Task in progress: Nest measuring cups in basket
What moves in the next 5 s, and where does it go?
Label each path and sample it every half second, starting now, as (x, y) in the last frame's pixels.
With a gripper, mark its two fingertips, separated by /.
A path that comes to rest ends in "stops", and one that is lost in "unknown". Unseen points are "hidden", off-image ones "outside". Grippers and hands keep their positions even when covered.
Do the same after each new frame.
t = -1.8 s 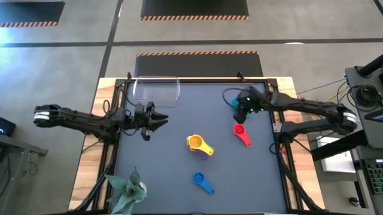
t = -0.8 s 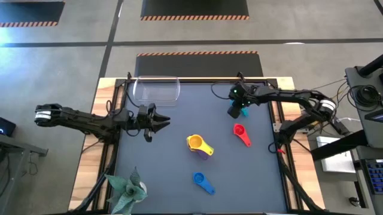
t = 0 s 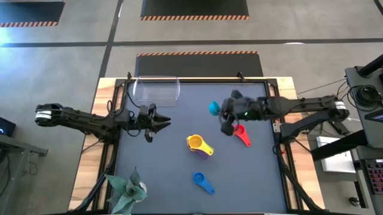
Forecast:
teal measuring cup: (220, 110) (206, 127) (202, 136) (201, 139) (199, 142) stops
red measuring cup: (242, 134) (242, 134) (242, 134) (242, 134) (242, 134) (242, 134) (242, 134) (242, 134) (242, 134) (240, 134) (231, 132)
robot's right gripper: (216, 111)/(216, 111) (202, 128)/(202, 128) (198, 137)/(198, 137) (197, 138)/(197, 138) (197, 143)/(197, 143) (197, 146)/(197, 142) (202, 145)/(202, 138) (227, 134)/(228, 129) (242, 128)/(245, 124) (238, 129)/(241, 124) (239, 125)/(239, 125)

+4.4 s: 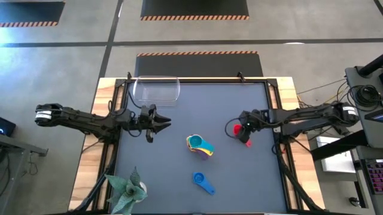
red measuring cup: (242, 134) (233, 132) (224, 130) (213, 135) (200, 143) (200, 143) (199, 143) (198, 143) (196, 142) stops
blue measuring cup: (203, 182) (203, 182) (203, 182) (203, 182) (203, 182) (203, 182) (203, 182) (203, 182) (204, 180) (205, 179) (202, 164)
robot's right gripper: (237, 129)/(240, 125) (239, 126)/(240, 125) (222, 123)/(222, 123) (210, 128)/(210, 128) (196, 136)/(196, 136) (196, 138)/(196, 135) (203, 160)/(203, 154) (202, 171)/(203, 167) (199, 176)/(199, 172) (198, 172)/(198, 172) (195, 133)/(195, 133)

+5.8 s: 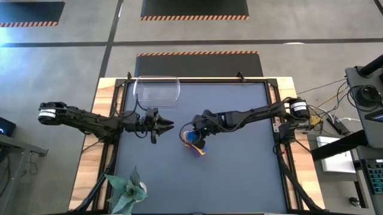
robot's left gripper: (174, 123)/(174, 126) (174, 124)/(174, 126) (179, 143)/(179, 147) (187, 153)/(187, 157) (189, 157)/(189, 157) (194, 153)/(194, 153) (196, 153)/(196, 153) (197, 153)/(197, 153) (194, 155)/(194, 155) (200, 156)/(200, 156) (200, 154)/(200, 154)
robot's right gripper: (191, 131)/(192, 129) (197, 135)/(199, 130) (206, 131)/(207, 128) (207, 136)/(207, 136) (205, 140)/(205, 140) (204, 141)/(204, 141) stops

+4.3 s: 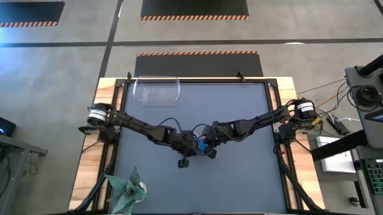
robot's left gripper: (196, 156)/(196, 156) (200, 155)/(200, 155) (193, 152)/(193, 152) (181, 142)/(181, 142) (173, 138)/(173, 138) stops
robot's right gripper: (202, 142)/(202, 142) (203, 142)/(203, 142) (204, 141)/(204, 141) (200, 147)/(200, 147) (203, 141)/(204, 138) (206, 147)/(210, 137) (204, 148)/(208, 135) (199, 151)/(203, 138) (202, 154)/(206, 142) (202, 153)/(205, 144) (203, 150)/(204, 147)

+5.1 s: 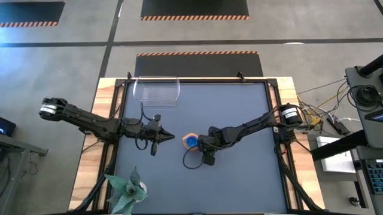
red measuring cup: (195, 143) (193, 133) (188, 120) (180, 98) (161, 85) (162, 82) (162, 86) (166, 90) stops
blue measuring cup: (197, 143) (194, 133) (189, 120) (181, 99) (162, 84) (163, 81) (164, 85) (167, 89) stops
yellow measuring cup: (194, 143) (191, 134) (186, 121) (178, 99) (160, 86) (160, 83) (162, 87) (165, 91) stops
purple measuring cup: (193, 144) (191, 134) (186, 122) (178, 100) (159, 87) (160, 84) (162, 88) (165, 92) stops
robot's left gripper: (175, 137)/(175, 137) (173, 135)/(173, 135) (171, 134)/(171, 134) (172, 132)/(172, 132) (170, 131)/(170, 131) (166, 129)/(166, 129) (165, 121)/(165, 121) (165, 122)/(165, 122) (164, 122)/(164, 122) (157, 121)/(157, 121) (150, 117)/(150, 117)
robot's right gripper: (203, 150)/(204, 147) (200, 141)/(201, 138) (193, 131)/(194, 128) (184, 109)/(186, 106) (167, 93)/(168, 89) (167, 90)/(168, 87) (169, 92)/(170, 89) (169, 92)/(171, 86) (174, 82)/(175, 75) (209, 91)/(209, 84) (239, 100)/(240, 93)

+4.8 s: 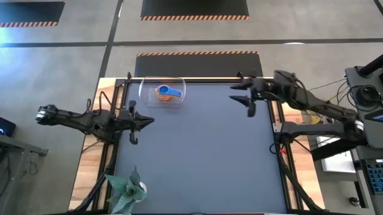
robot's left gripper: (154, 120)/(154, 120) (138, 113)/(138, 113) (143, 119)/(143, 119) (149, 123)/(149, 123) stops
robot's right gripper: (230, 95)/(230, 87) (249, 104)/(249, 97) (263, 113)/(262, 106) (254, 113)/(254, 107) (246, 116)/(246, 110) (246, 107)/(248, 101) (244, 109)/(247, 103) stops

